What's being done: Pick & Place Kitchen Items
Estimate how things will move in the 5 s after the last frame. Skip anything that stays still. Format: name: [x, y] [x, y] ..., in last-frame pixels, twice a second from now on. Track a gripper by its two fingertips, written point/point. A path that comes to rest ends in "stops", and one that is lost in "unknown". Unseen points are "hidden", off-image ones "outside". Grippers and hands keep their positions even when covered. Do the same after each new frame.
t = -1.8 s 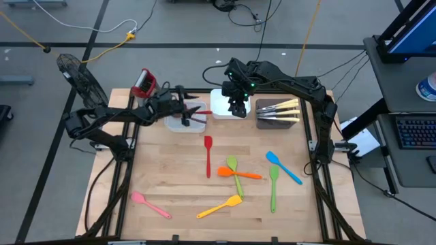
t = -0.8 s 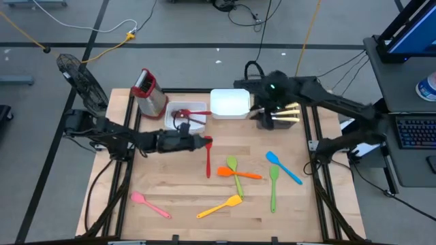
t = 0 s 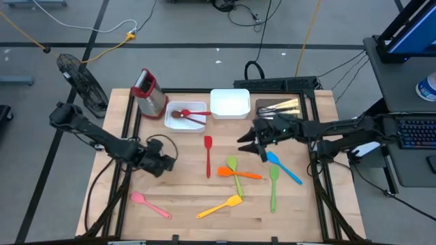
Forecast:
robot's left gripper: [164, 158]/[172, 161] [158, 151]/[166, 152] [156, 146]/[164, 148] stops
robot's right gripper: [238, 148]/[237, 142] [237, 159]/[237, 153] [235, 160]/[237, 153] [231, 166]/[235, 161] [233, 173]/[236, 166] [237, 175]/[237, 167] [241, 176]/[241, 169] [239, 177]/[239, 169] [239, 179]/[238, 171] [239, 177]/[239, 172] [240, 175]/[240, 173]

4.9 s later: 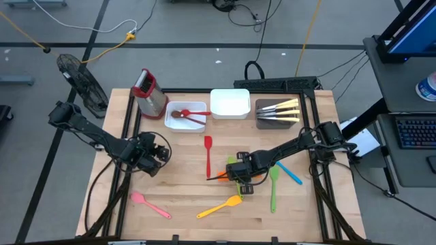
orange spatula: [239, 176] [244, 172] [246, 159] [250, 135] [252, 112] [251, 99] [246, 98] [242, 98] [238, 99] [234, 101] [231, 103]
robot's right gripper: [239, 175]/[239, 174] [243, 173]/[243, 172] [244, 164]/[244, 162] [250, 139]/[250, 138] [254, 107]/[255, 106] [252, 99]/[252, 98] [242, 93]/[242, 92] [240, 97]/[239, 96] [235, 98]/[234, 97] [232, 99]/[231, 96] [237, 91]/[235, 85]

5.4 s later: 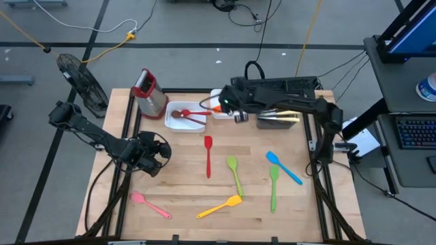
robot's right gripper: [234, 100]/[234, 95] [255, 128]/[255, 127] [284, 158]/[284, 157] [288, 171]/[292, 164] [283, 169]/[288, 161] [280, 171]/[284, 163] [281, 171]/[284, 164] [282, 169]/[285, 162] [278, 168]/[282, 161] [281, 168]/[284, 161] [285, 163]/[287, 161]

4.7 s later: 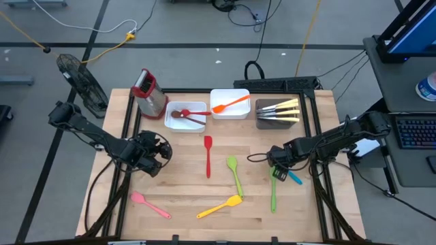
robot's right gripper: [281, 166]/[283, 161] [287, 162]/[288, 161] [284, 162]/[284, 161] [283, 157]/[283, 157] [280, 162]/[282, 158] [279, 162]/[285, 155] [281, 155]/[282, 154] [282, 155]/[282, 155] [280, 154]/[280, 154] [277, 158]/[280, 155] [284, 166]/[289, 161]

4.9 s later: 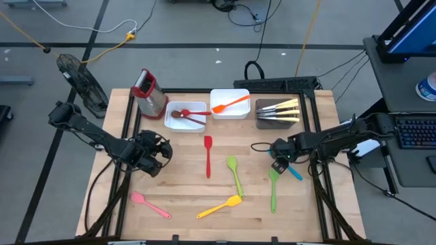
robot's right gripper: [282, 165]/[286, 161] [296, 174]/[300, 170] [300, 178]/[303, 175] [302, 176]/[303, 175] [298, 176]/[299, 175] [294, 174]/[295, 173] [294, 173]/[294, 173] [292, 173]/[293, 172] [284, 173]/[288, 171] [288, 173]/[291, 171] [294, 169]/[296, 168]

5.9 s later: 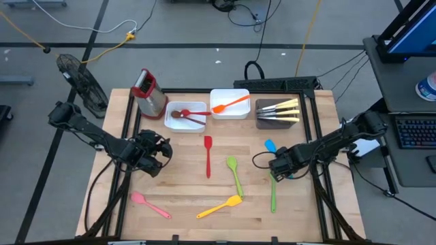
robot's left gripper: [163, 136]/[170, 139] [163, 136]/[170, 139] [163, 136]/[170, 139] [163, 136]/[170, 139] [163, 136]/[170, 139] [163, 136]/[170, 139] [174, 138]/[180, 139] [209, 134]/[214, 139] [233, 138]/[239, 146] [239, 143]/[245, 150] [243, 137]/[248, 145]
robot's right gripper: [295, 165]/[296, 164] [292, 165]/[294, 164] [290, 165]/[291, 164] [289, 164]/[291, 163] [288, 164]/[289, 164] [288, 164]/[288, 164] [287, 164]/[291, 162] [291, 166]/[293, 164] [292, 166]/[293, 165] [286, 167]/[287, 167] [286, 167]/[287, 166]

